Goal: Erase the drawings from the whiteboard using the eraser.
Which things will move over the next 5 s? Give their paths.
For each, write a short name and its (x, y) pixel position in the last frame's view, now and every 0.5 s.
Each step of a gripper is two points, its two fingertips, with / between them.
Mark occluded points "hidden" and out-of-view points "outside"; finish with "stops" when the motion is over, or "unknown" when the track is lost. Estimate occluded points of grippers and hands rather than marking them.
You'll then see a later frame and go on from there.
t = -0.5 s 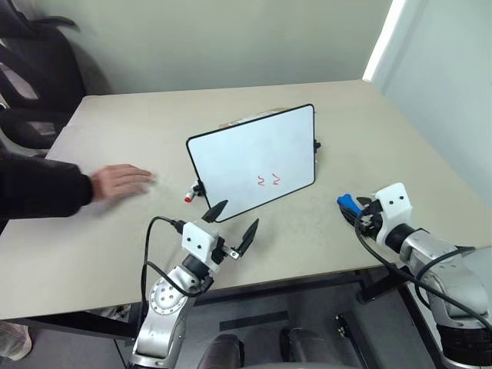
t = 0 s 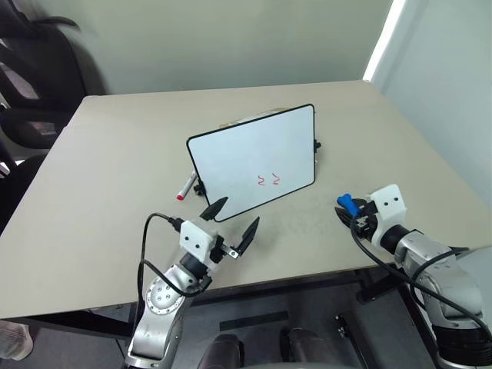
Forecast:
blue eraser: (350, 206) (350, 207) (350, 208) (351, 208) (330, 189) (283, 178) (274, 186) (266, 176) (259, 172) (254, 186) (251, 179)
white marker with red cap: (187, 185) (187, 185) (187, 185) (187, 185) (181, 186) (183, 184) (175, 185) (171, 186) stops
left gripper: (228, 197)/(259, 217) (229, 201)/(260, 220) (230, 204)/(262, 223) (231, 208)/(263, 226) (230, 208)/(261, 226) (228, 206)/(260, 224) stops
right gripper: (335, 208)/(350, 199) (338, 209)/(349, 201) (340, 210)/(349, 203) (345, 210)/(351, 204) (326, 192)/(331, 186) (278, 180)/(284, 175) (270, 188)/(276, 183) (263, 178)/(268, 172) (255, 175)/(261, 169) (251, 189)/(257, 183) (248, 182)/(254, 176)

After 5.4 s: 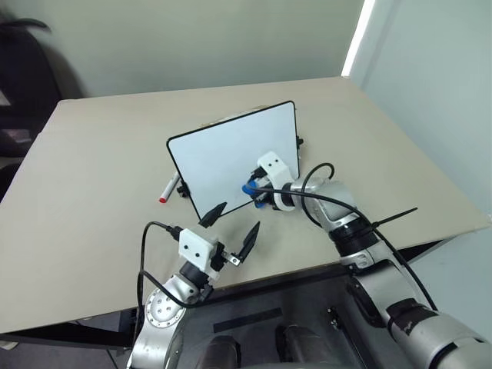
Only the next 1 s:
blue eraser: (254, 194) (294, 178) (332, 196)
white marker with red cap: (169, 188) (180, 184) (180, 184)
right gripper: (251, 197)/(257, 191) (291, 181)/(297, 175) (323, 196)/(331, 192)

